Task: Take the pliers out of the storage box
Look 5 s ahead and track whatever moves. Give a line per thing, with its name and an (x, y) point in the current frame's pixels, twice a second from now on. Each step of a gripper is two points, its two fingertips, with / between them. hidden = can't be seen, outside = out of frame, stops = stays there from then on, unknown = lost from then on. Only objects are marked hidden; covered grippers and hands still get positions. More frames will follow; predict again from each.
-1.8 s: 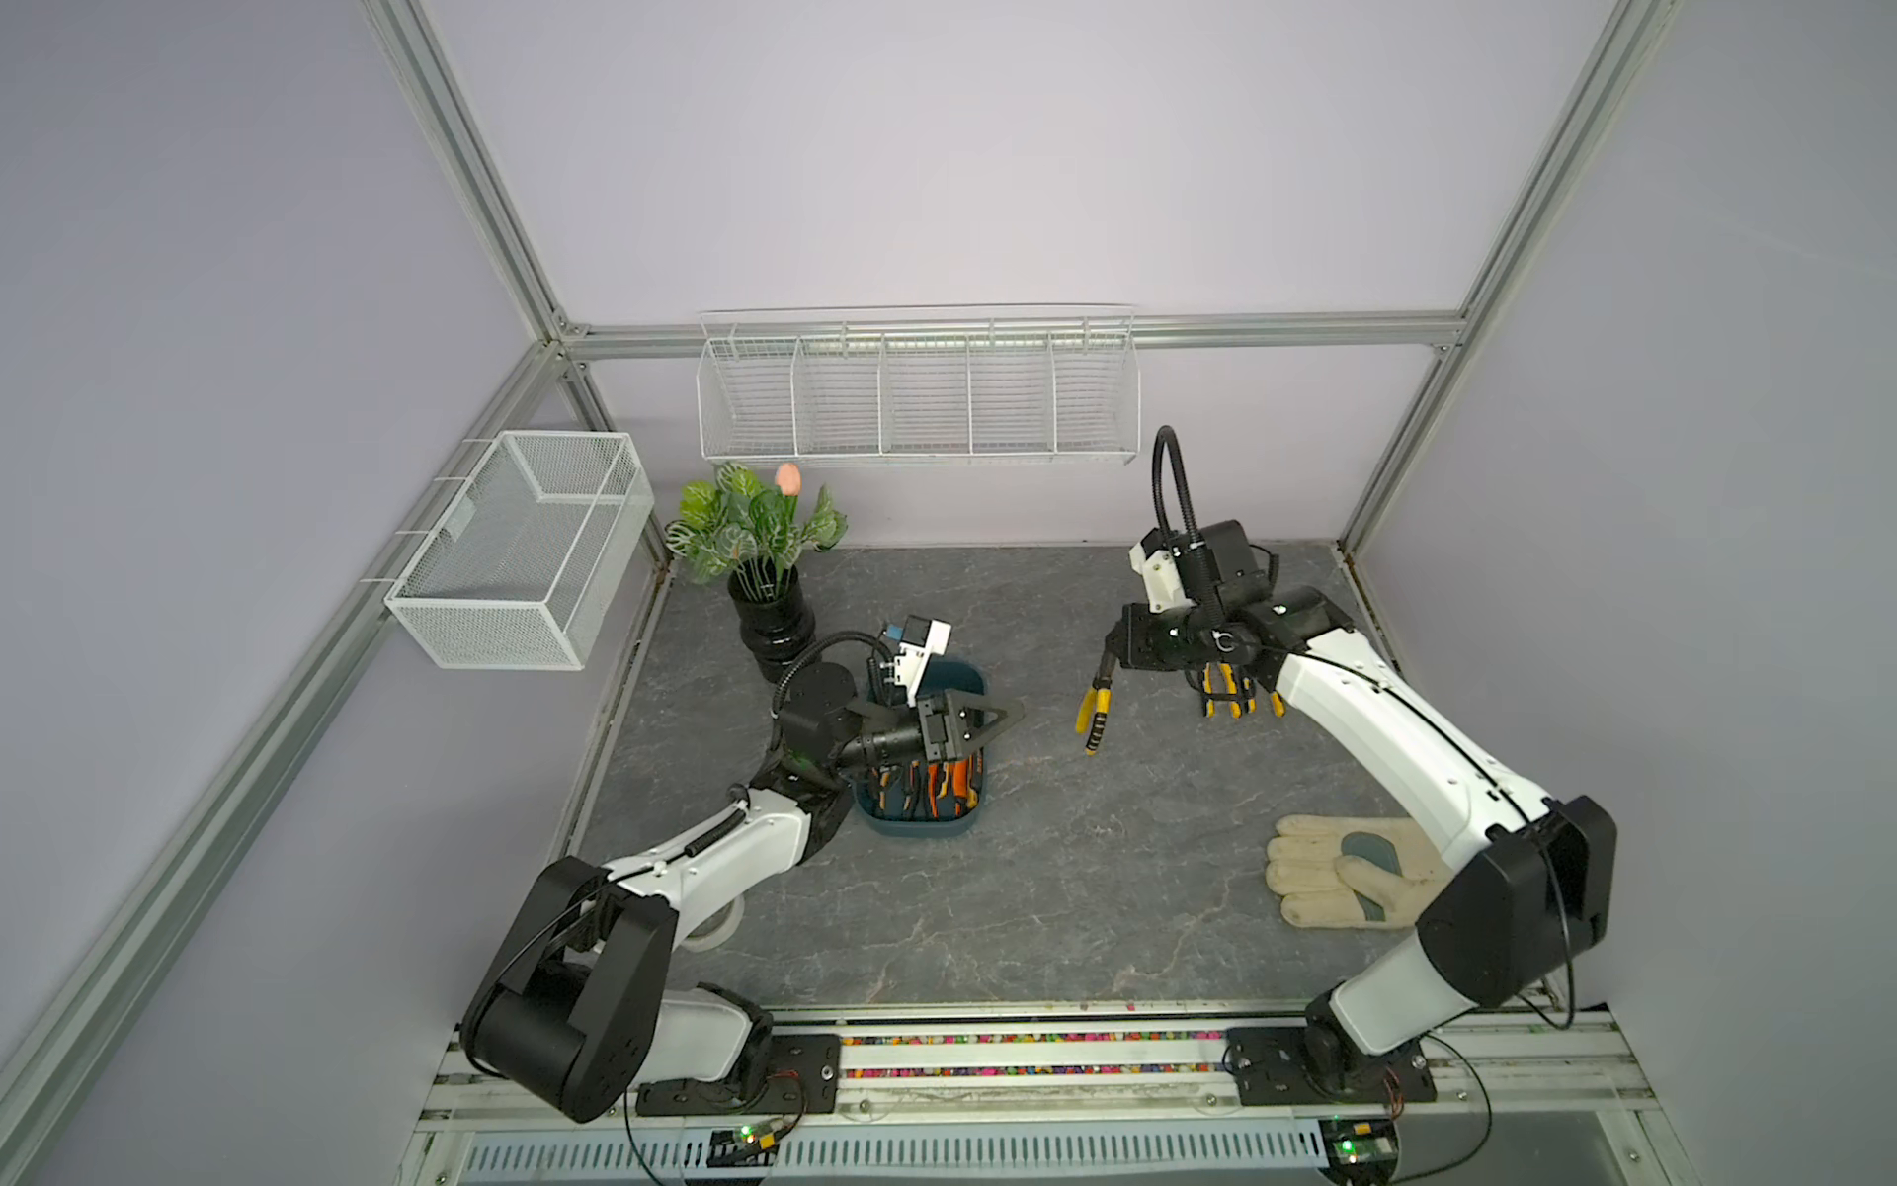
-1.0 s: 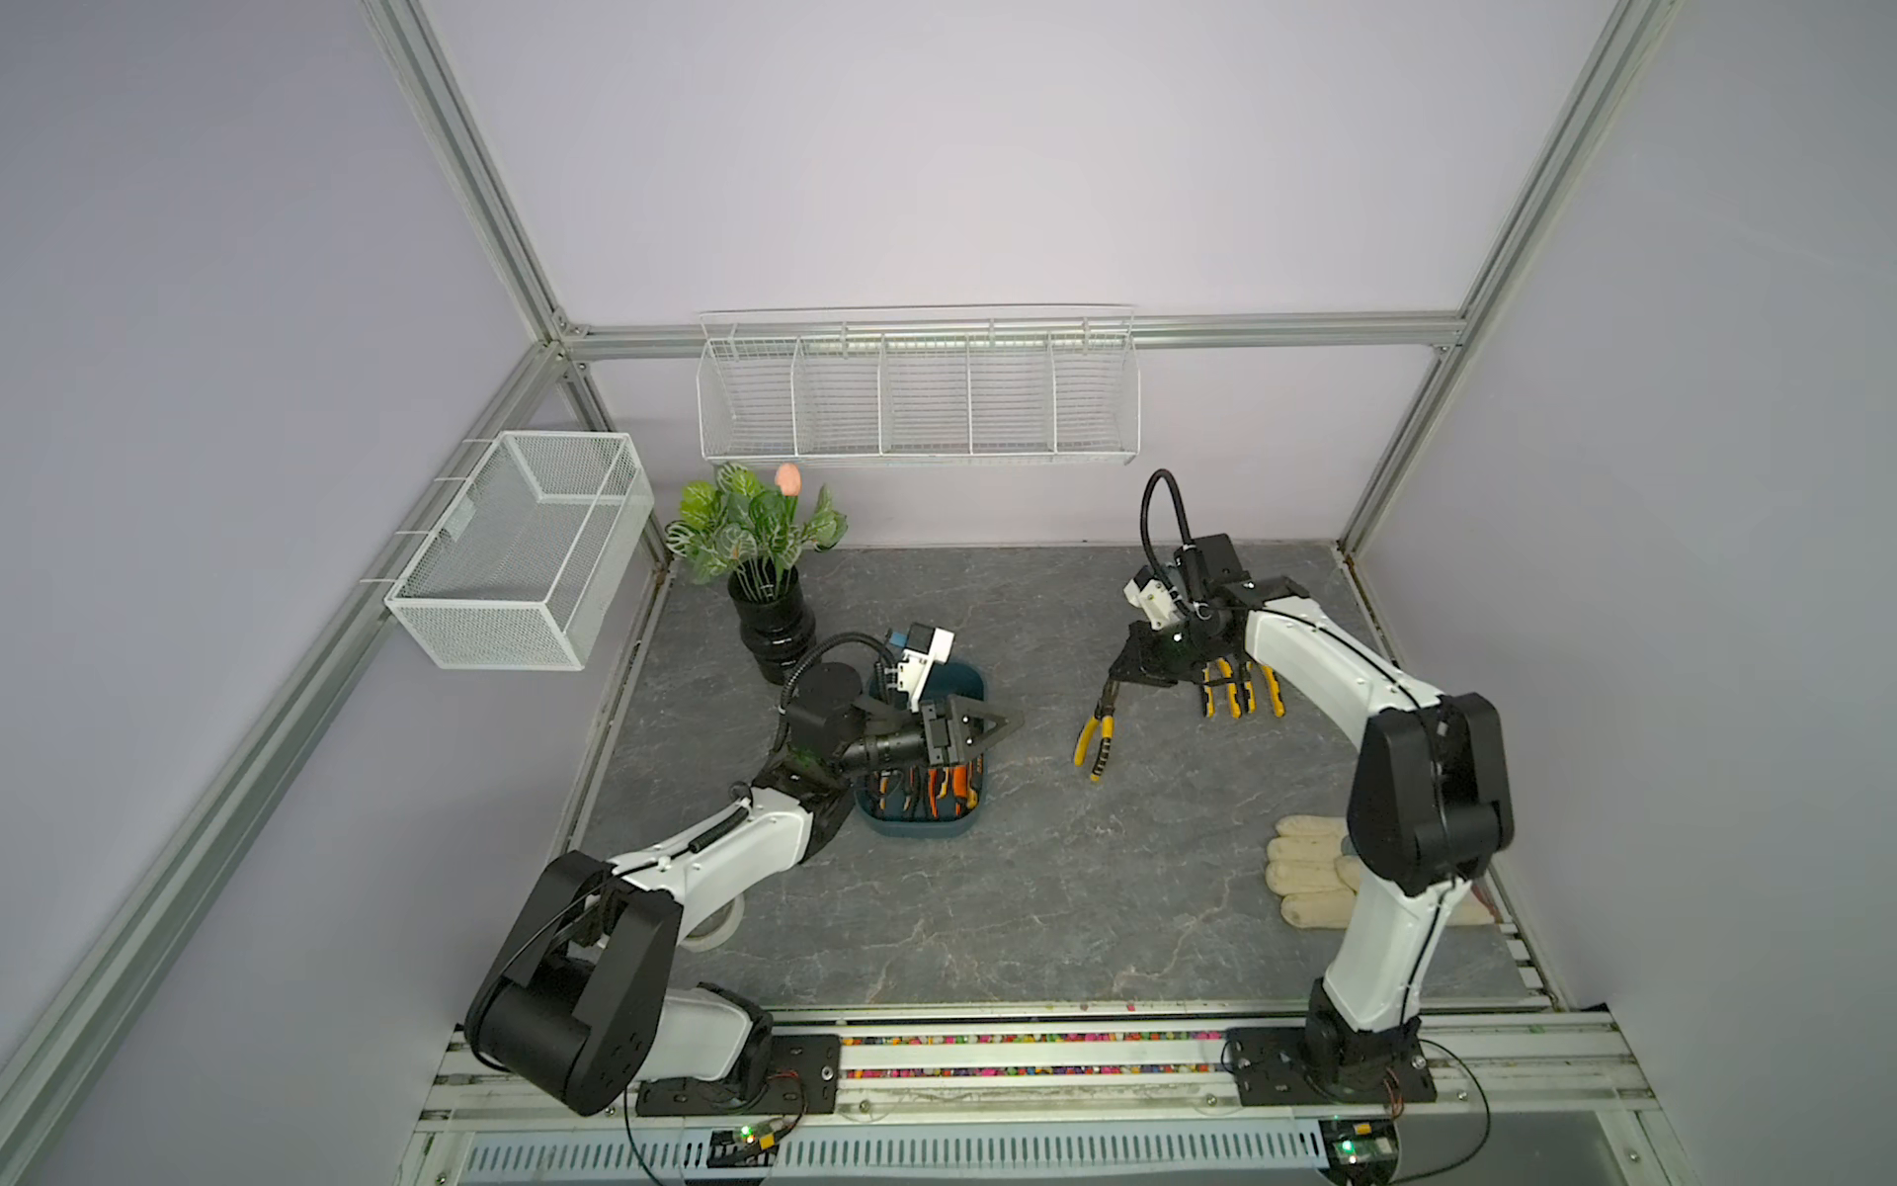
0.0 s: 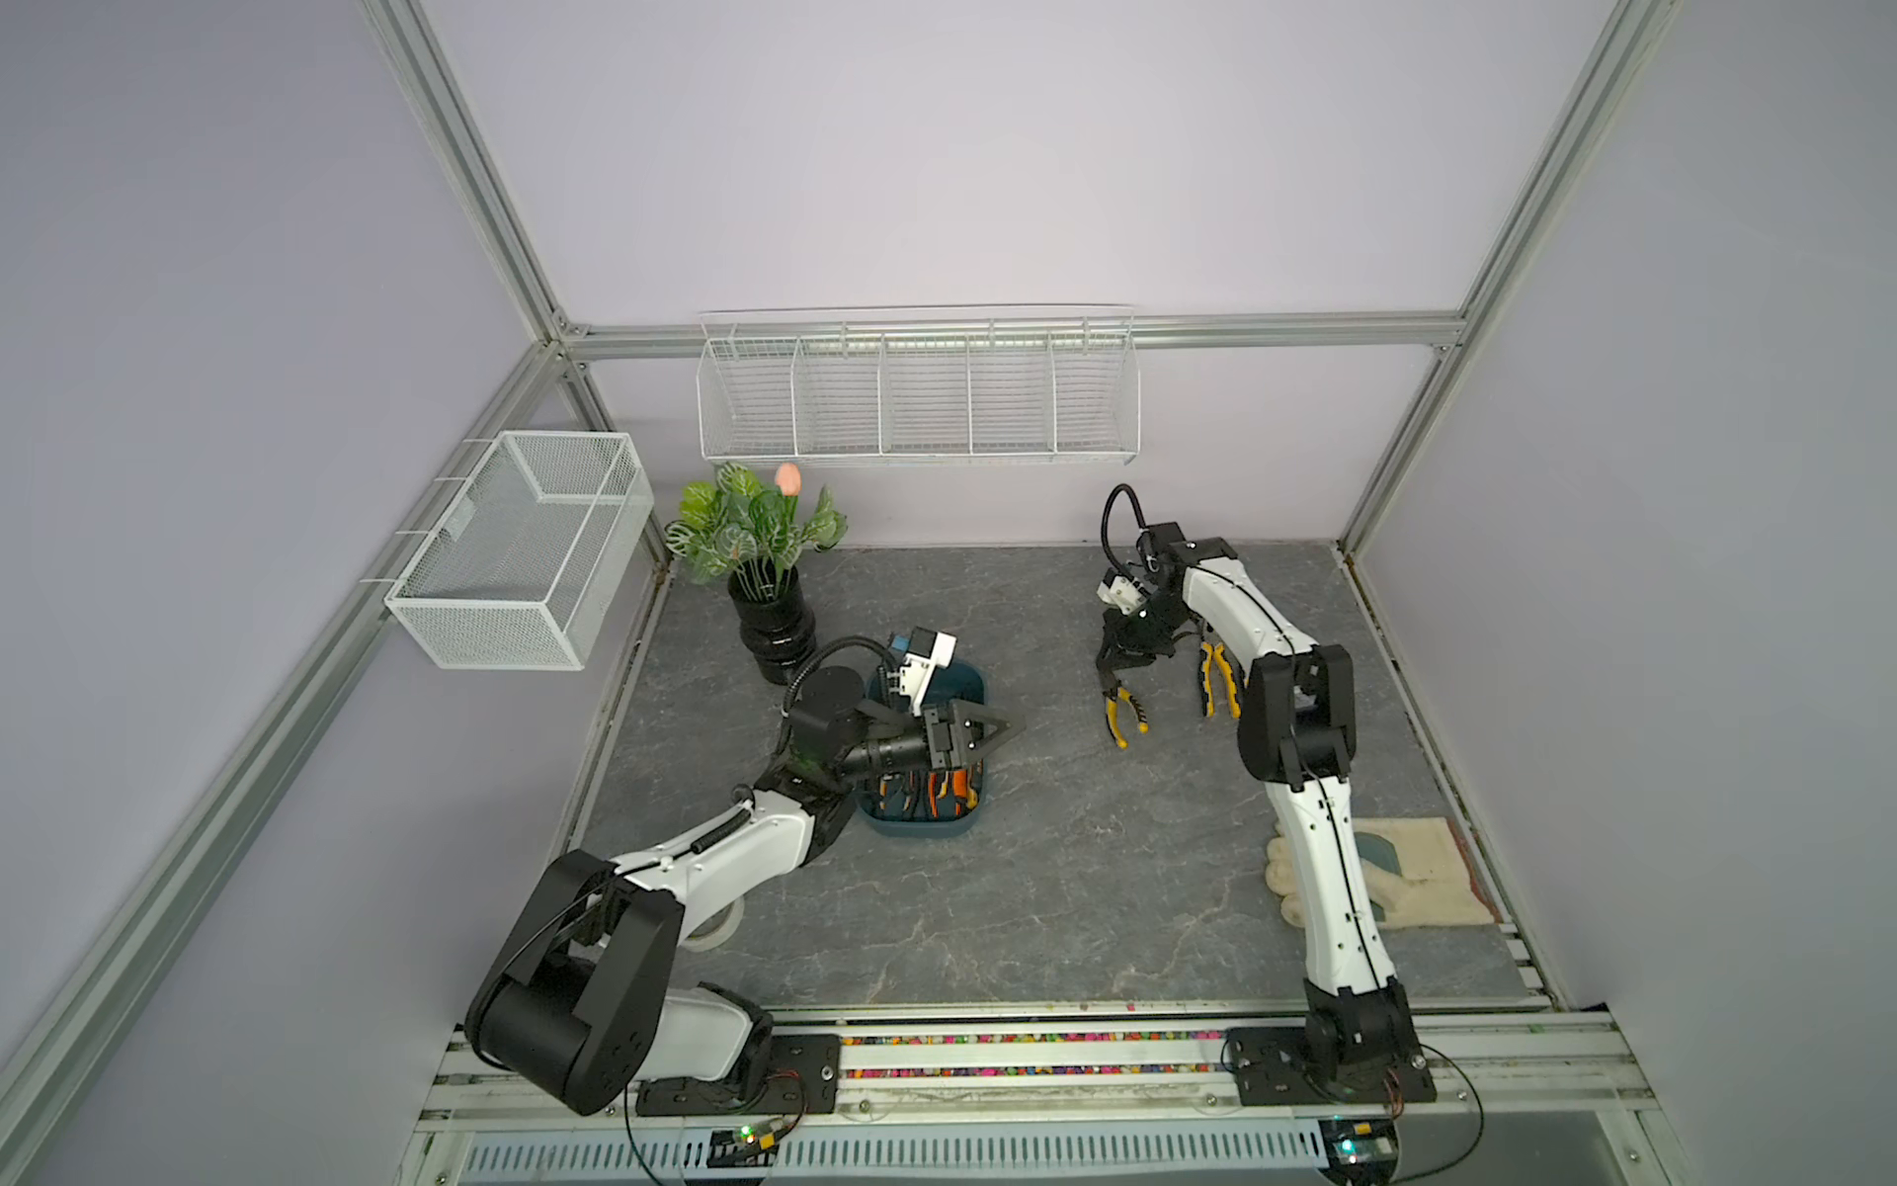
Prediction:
robot's left gripper: (1010, 727)/(1022, 725) (1036, 758)/(1054, 758) stops
robot's right gripper: (1099, 667)/(1107, 667) (1098, 663)/(1117, 665) (1093, 681)/(1123, 677) (1084, 683)/(1123, 672) (1081, 676)/(1120, 658) (1076, 688)/(1114, 671) (1075, 696)/(1114, 679) (1058, 711)/(1109, 689) (1082, 711)/(1127, 681) (1087, 699)/(1102, 690) (1103, 692)/(1114, 687)

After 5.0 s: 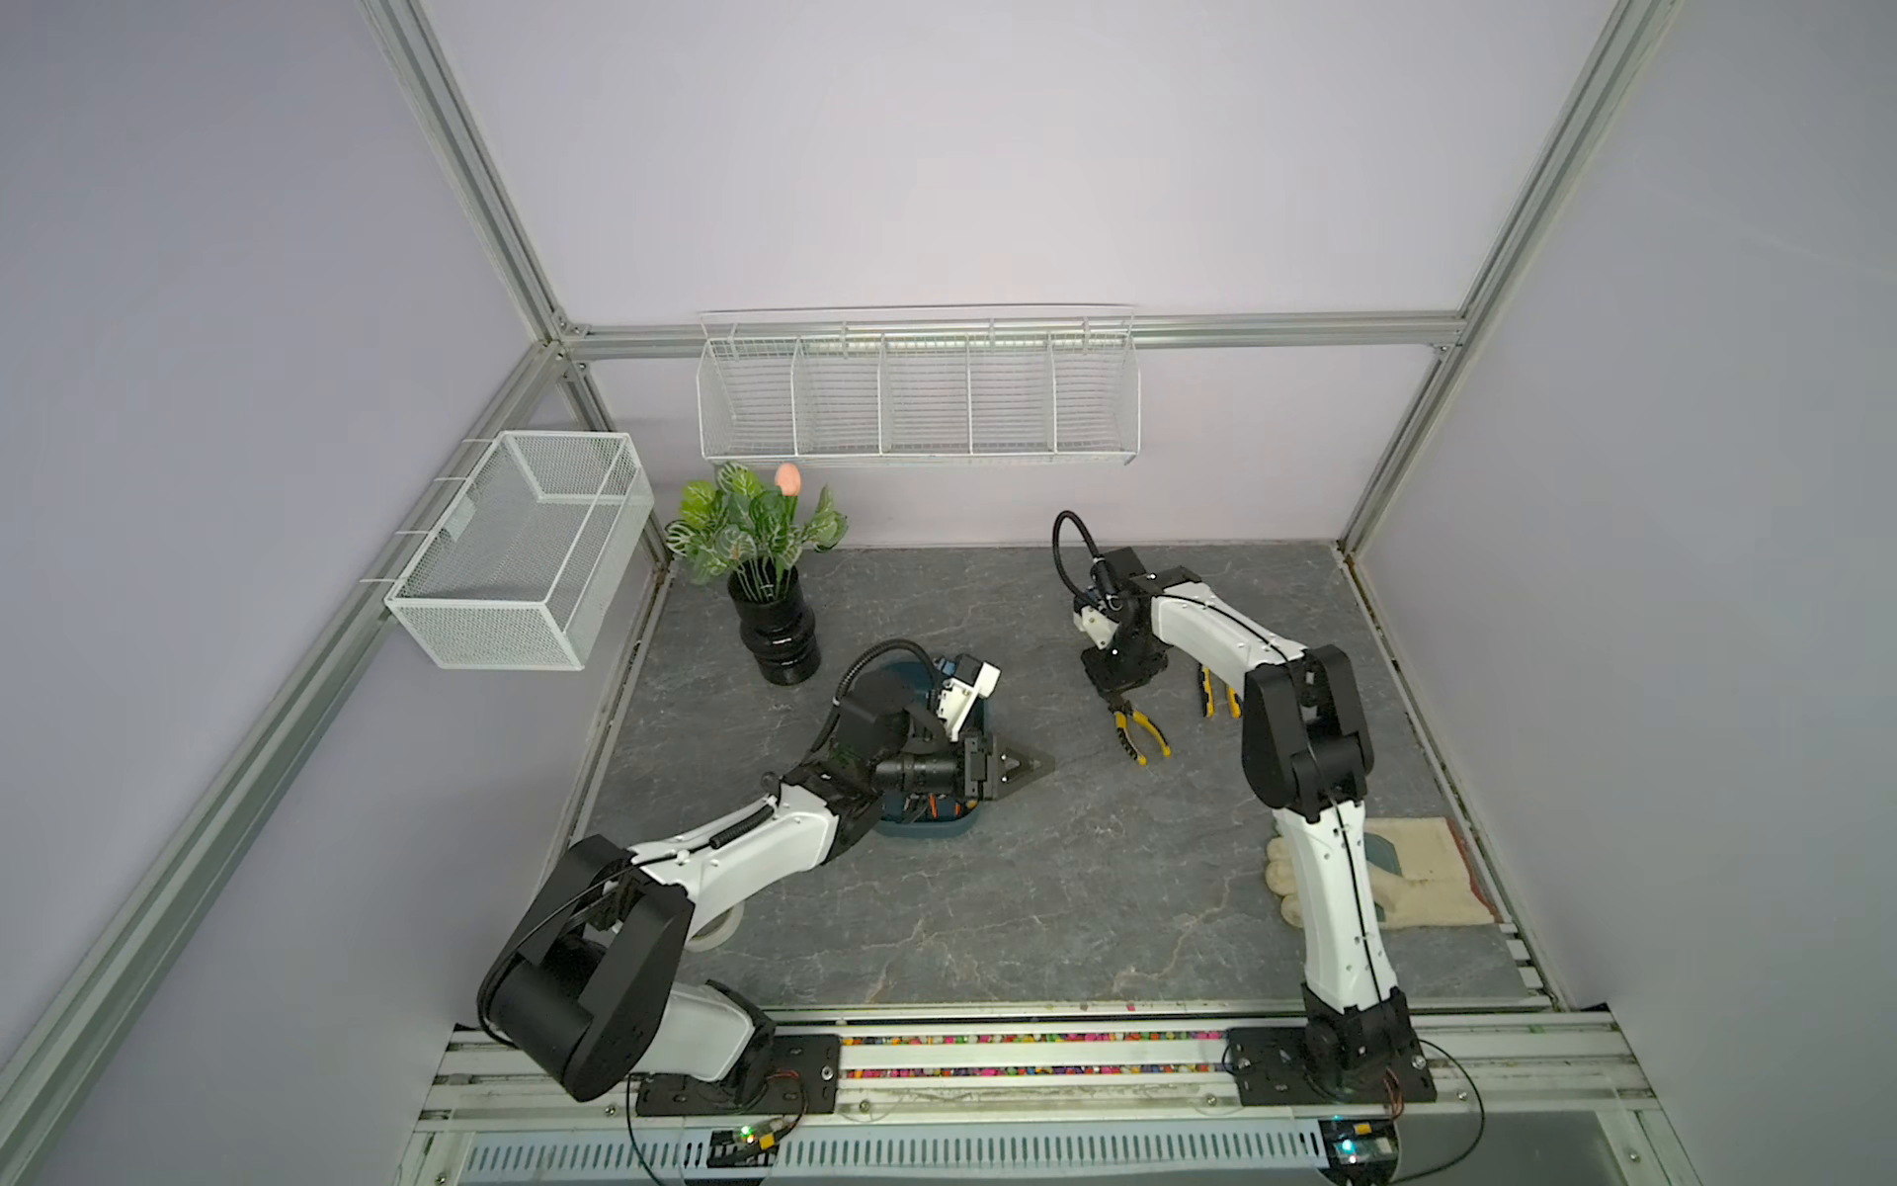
small yellow-and-black pliers: (1135, 723) (1171, 694) stops
orange long-nose pliers: hidden hidden hidden hidden hidden (954, 762) hidden hidden (954, 761) (958, 736) (982, 682)
robot's left gripper: (1032, 764)/(1051, 765) (1032, 764)/(1051, 766) (1032, 764)/(1051, 766) (1031, 767)/(1051, 768) (1030, 767)/(1052, 769) (964, 754)/(1002, 749) (951, 783)/(987, 772) (963, 771)/(993, 761) (981, 765)/(987, 763) (959, 746)/(967, 744) (997, 712)/(1000, 710)
robot's right gripper: (1103, 692)/(1114, 687) (1153, 658)/(1165, 657) (1162, 642)/(1174, 642) (1164, 643)/(1176, 643) (1156, 643)/(1183, 643) (1146, 602)/(1179, 601) (1128, 678)/(1160, 676) (1128, 679)/(1159, 677) (1128, 679)/(1158, 677) (1123, 682)/(1152, 679) (1100, 689)/(1136, 687)

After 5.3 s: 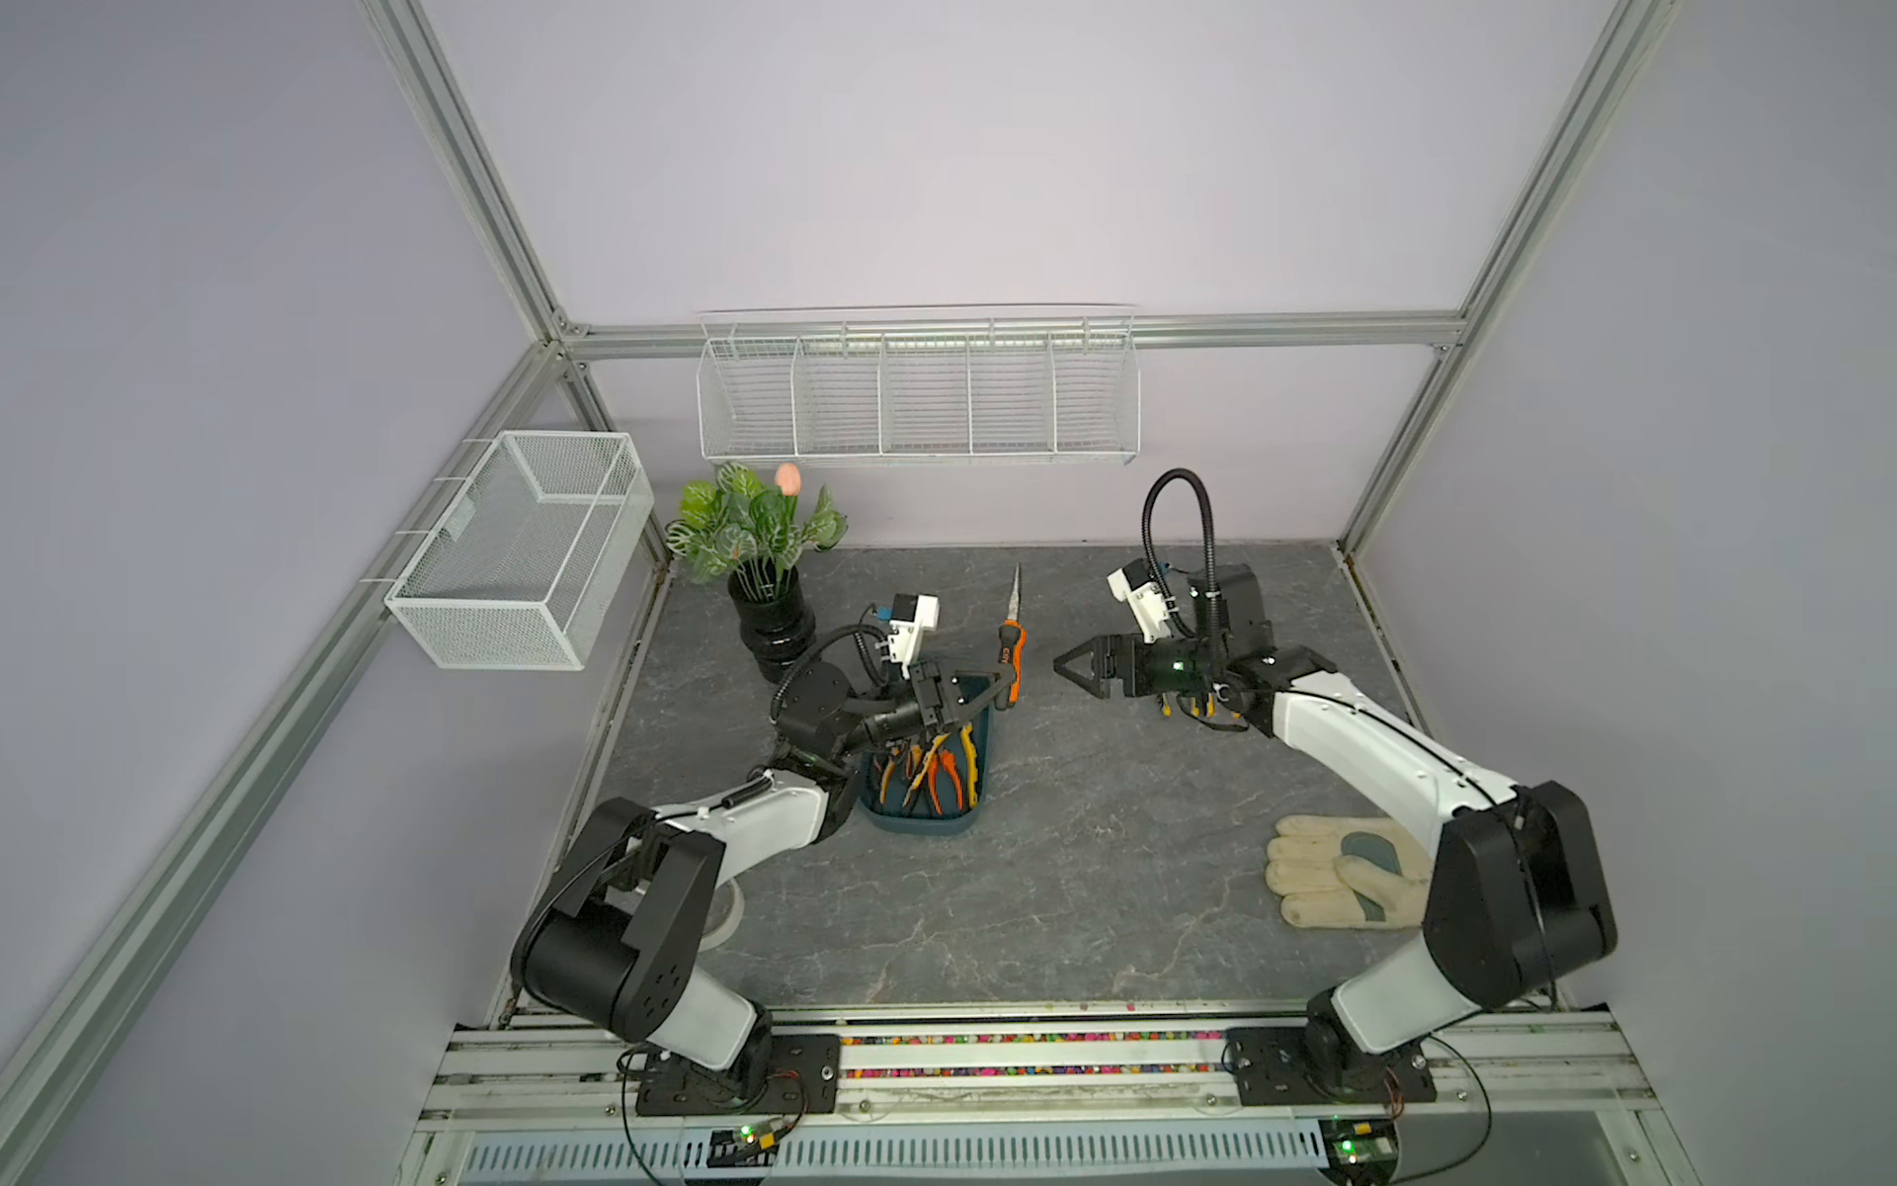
orange long-nose pliers: (1011, 646) (1022, 661) (1031, 673) (1031, 675) (1032, 677) (1034, 678) (1034, 679) (1042, 684) (1078, 683) (1103, 678) (1113, 674)
robot's left gripper: (1013, 677)/(1013, 675) (1014, 684)/(1013, 682) (1031, 700)/(1031, 698) (1032, 703)/(1032, 700) (1034, 702)/(1033, 700) (1035, 706)/(1035, 704) (1036, 708)/(1036, 706) (1036, 713)/(1038, 706) (1022, 714)/(1034, 712) (988, 721)/(1007, 717) (980, 730)/(1003, 726)
robot's right gripper: (1055, 666)/(1095, 663) (1044, 620)/(1060, 618) (1024, 604)/(1043, 602) (1023, 607)/(1033, 608) (1021, 605)/(1029, 608) (1023, 633)/(1031, 636) (1026, 636)/(1030, 638) (1028, 637)/(1033, 639) (1066, 640)/(1076, 641) (1091, 653)/(1103, 653) (1100, 634)/(1111, 635)

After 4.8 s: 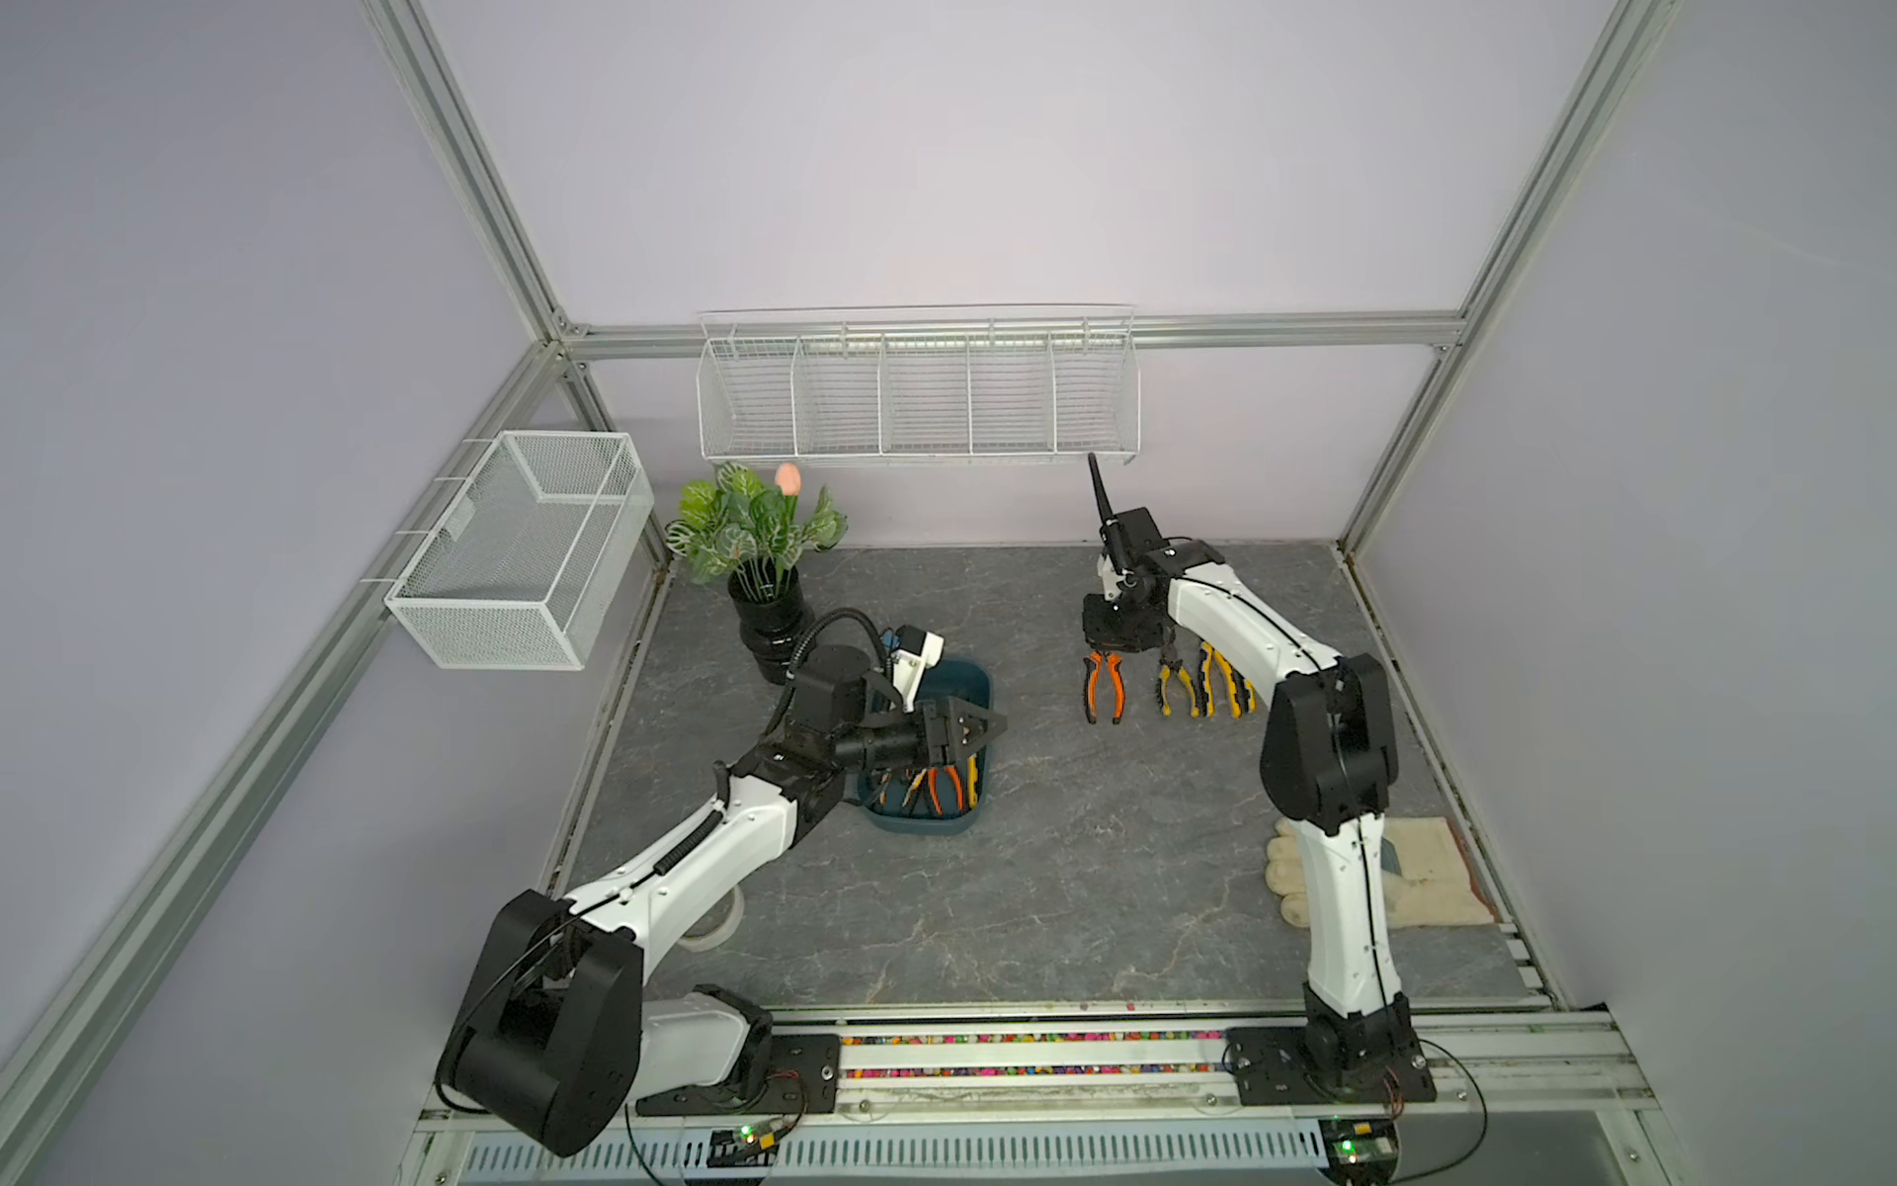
robot's left gripper: (981, 728)/(1004, 724) (981, 735)/(1004, 730) (983, 738)/(1006, 733) (984, 739)/(1007, 735) (984, 741)/(1008, 737) (979, 747)/(1006, 742) (923, 754)/(962, 748) (913, 758)/(953, 757) (915, 755)/(946, 762) (921, 763)/(942, 768) (927, 770)/(930, 771)
robot's right gripper: (1094, 642)/(1105, 643) (1115, 639)/(1126, 639) (1124, 646)/(1136, 647) (1122, 652)/(1134, 652) (1122, 650)/(1133, 650) (1106, 645)/(1145, 647) (1122, 606)/(1166, 608) (1170, 599)/(1220, 606) (1164, 668)/(1212, 676) stops

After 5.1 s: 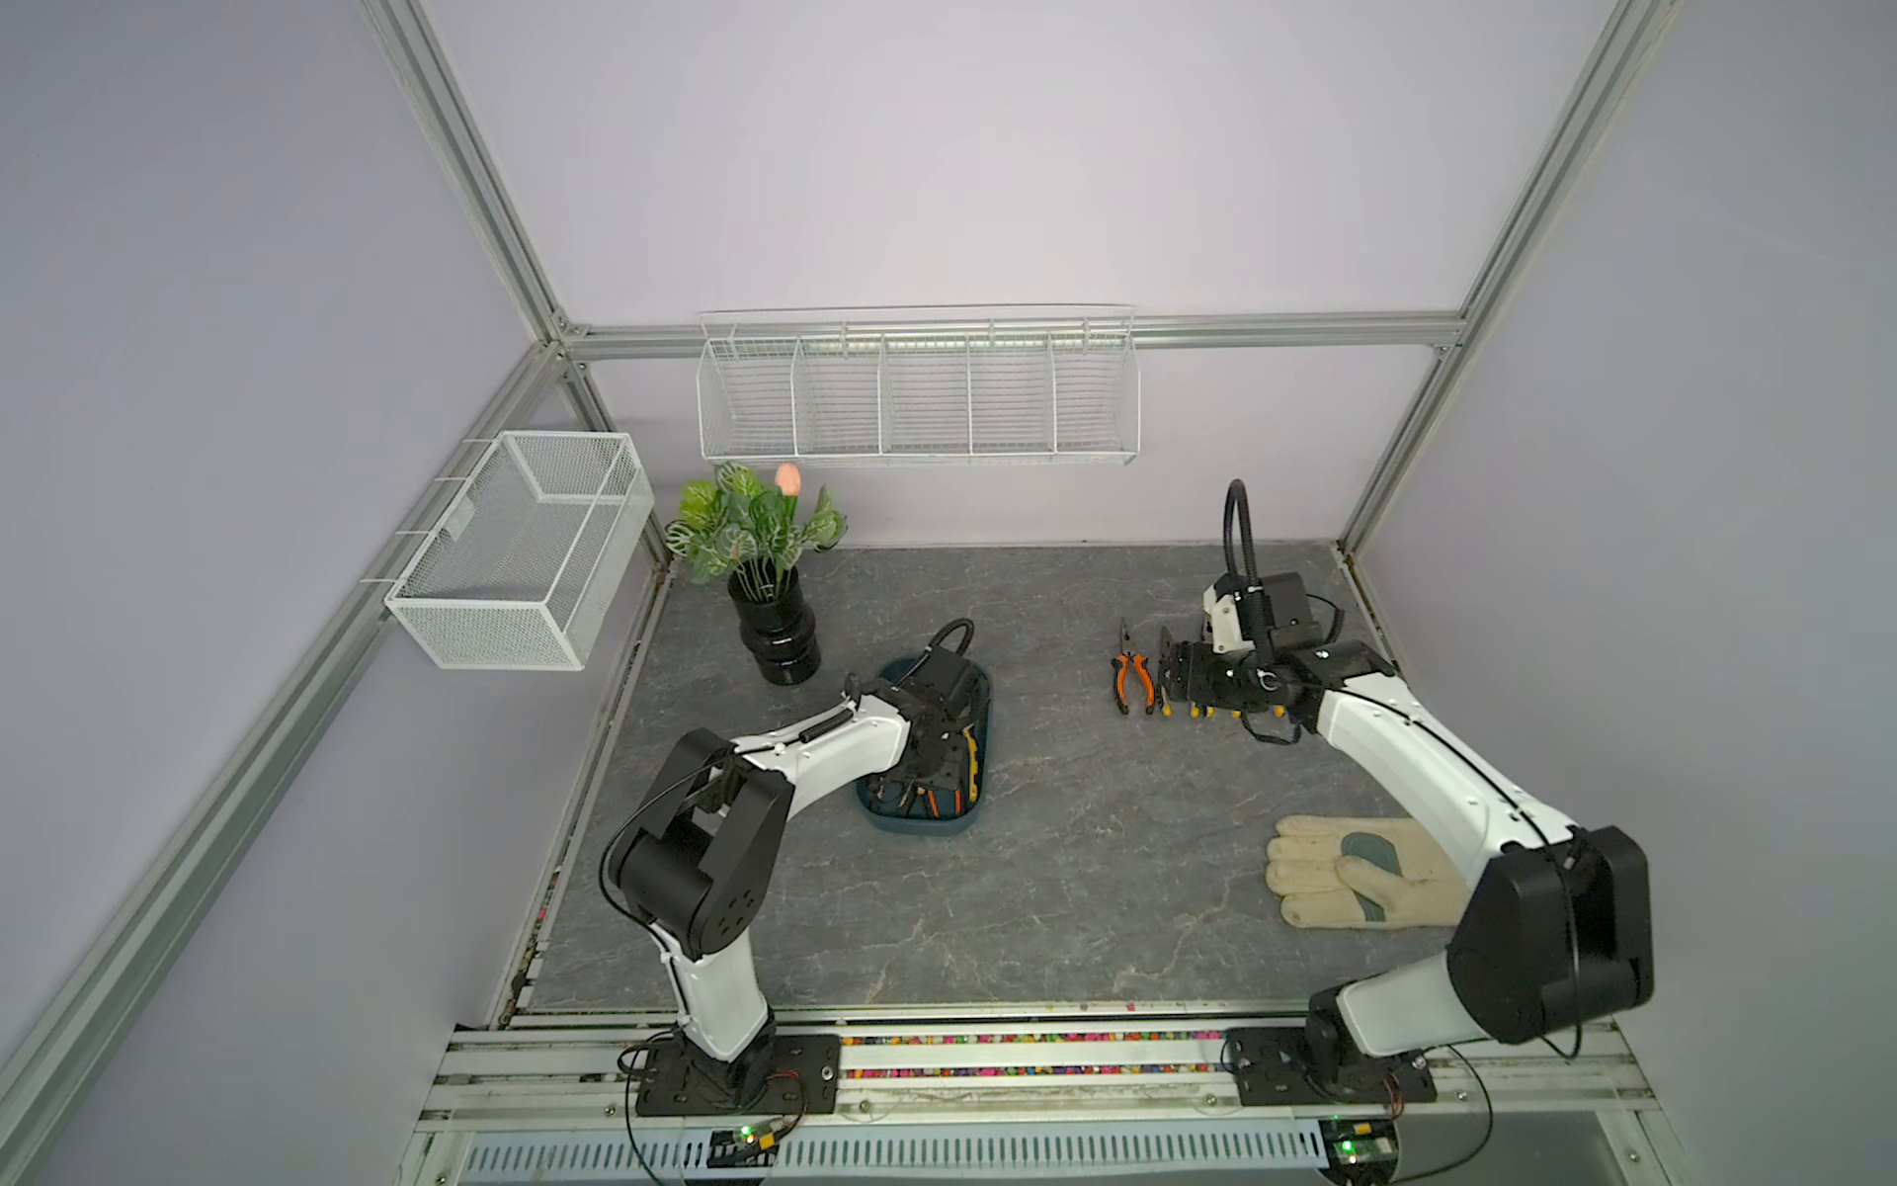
large yellow-handled pliers: (957, 753) (948, 735) (982, 756) (997, 764) (999, 762) (999, 761) hidden hidden hidden (1051, 746) (1071, 737)
teal storage box: (925, 747) (925, 747) (920, 747) (919, 747) (919, 747) (919, 747) (919, 747) (934, 747) (948, 747) (961, 747) (965, 747)
robot's left gripper: (925, 770)/(931, 771) (910, 755)/(918, 757) (951, 765)/(958, 768) (950, 764)/(957, 767) (952, 762)/(959, 765) (952, 759)/(960, 762) (947, 757)/(954, 760) (945, 757)/(952, 761) (935, 732)/(979, 748) stops
robot's right gripper: (1160, 675)/(1206, 682) (1144, 681)/(1195, 686) (1039, 665)/(1095, 675) (1008, 672)/(1066, 684) (984, 667)/(1025, 678) (980, 683)/(1010, 690) (982, 689)/(1002, 695) (983, 691)/(998, 696) (1012, 698)/(1027, 703) (1072, 701)/(1087, 706) (1076, 685)/(1091, 690)

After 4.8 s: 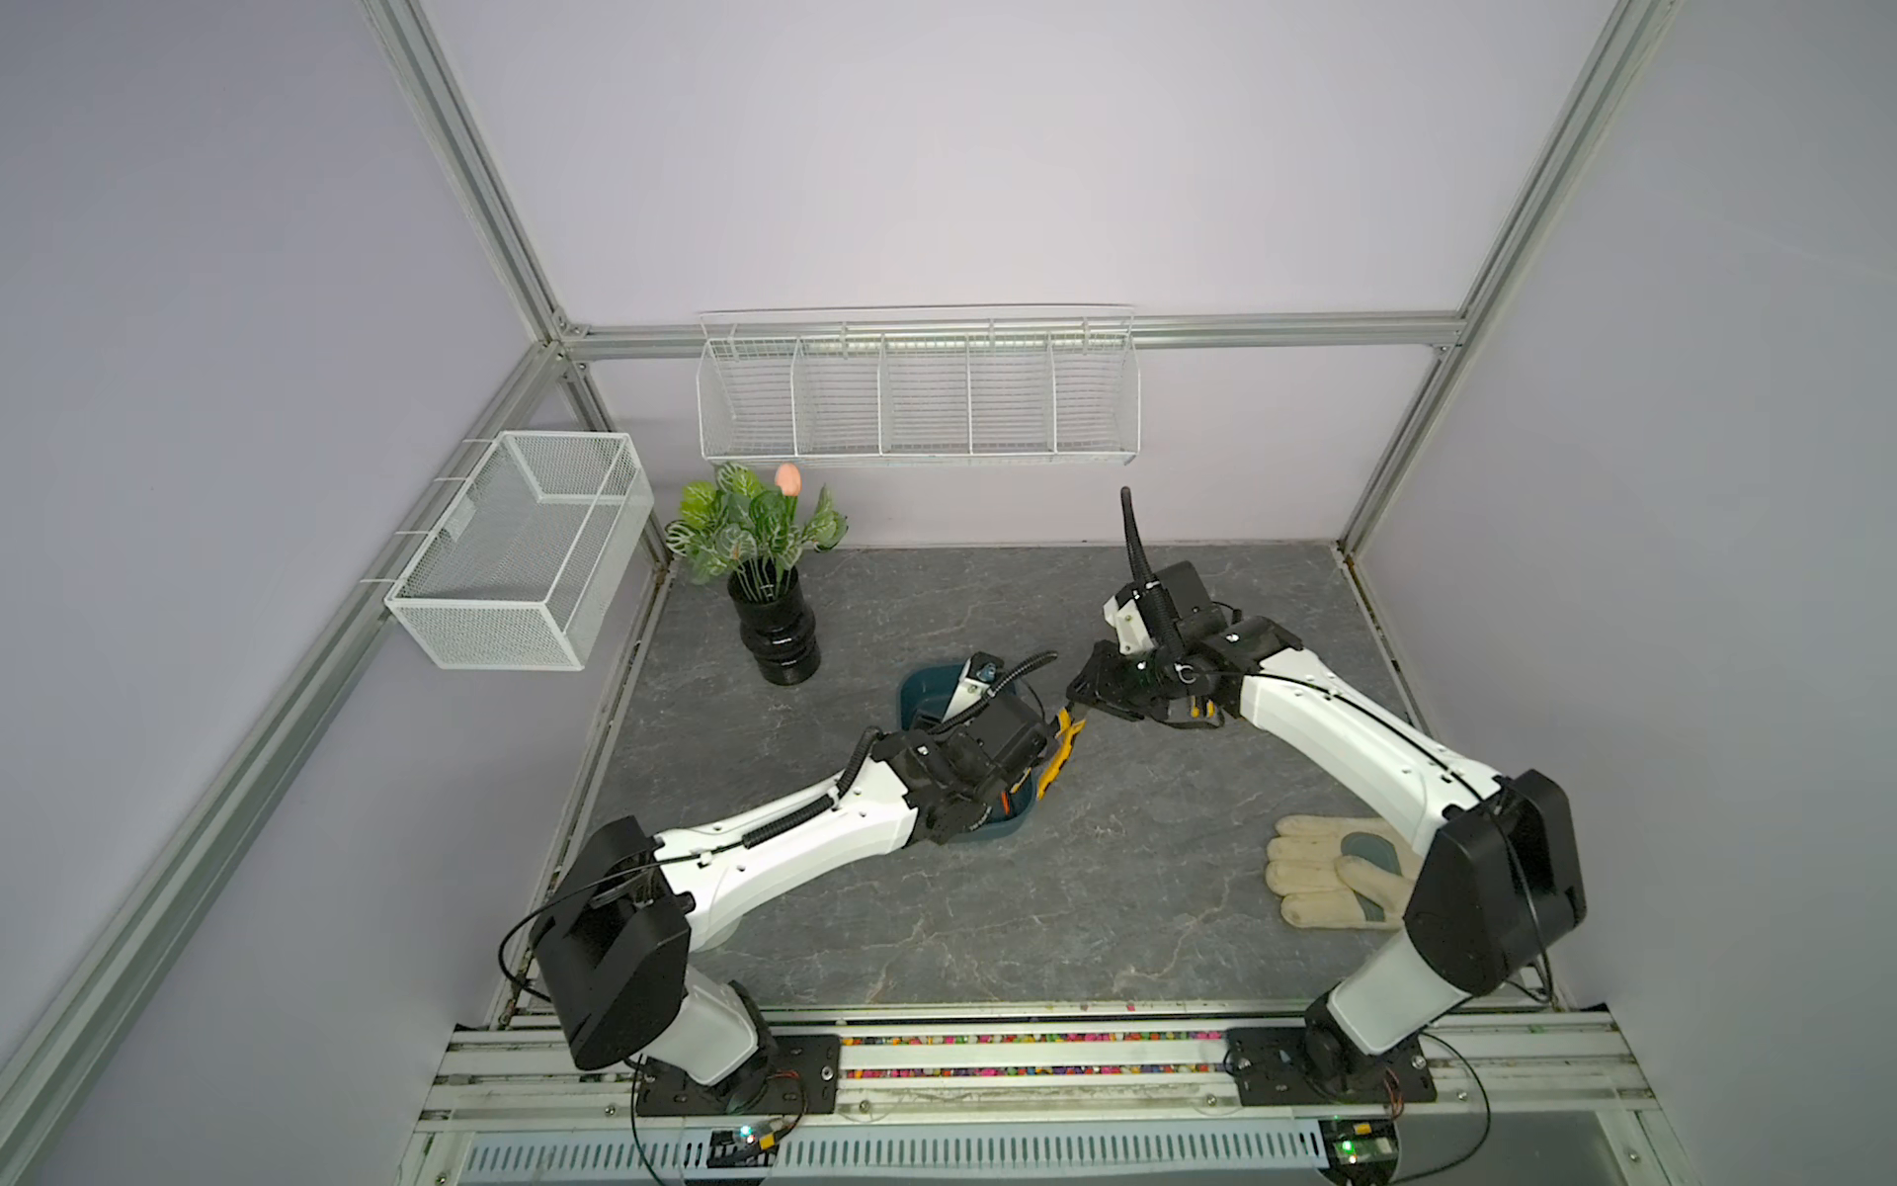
large yellow-handled pliers: (1055, 744) (1094, 726) (1138, 798) (1103, 774) (1086, 713) (1093, 698) (1091, 682) stops
robot's left gripper: (926, 726)/(971, 740) (926, 727)/(971, 741) (931, 728)/(974, 743) (932, 732)/(975, 746) (932, 741)/(974, 756) (934, 745)/(976, 759) (935, 747)/(976, 761) (935, 747)/(976, 762) (933, 748)/(976, 763) (918, 749)/(963, 761) (934, 768)/(969, 776)
robot's right gripper: (1069, 693)/(1083, 699) (1113, 671)/(1128, 674) (1139, 742)/(1156, 742) (1085, 712)/(1100, 712) (1065, 659)/(1080, 659) (1082, 648)/(1096, 649) (1077, 639)/(1091, 640) (1074, 634)/(1088, 635) (1062, 622)/(1090, 625) (1071, 610)/(1101, 612) (1096, 647)/(1127, 650)

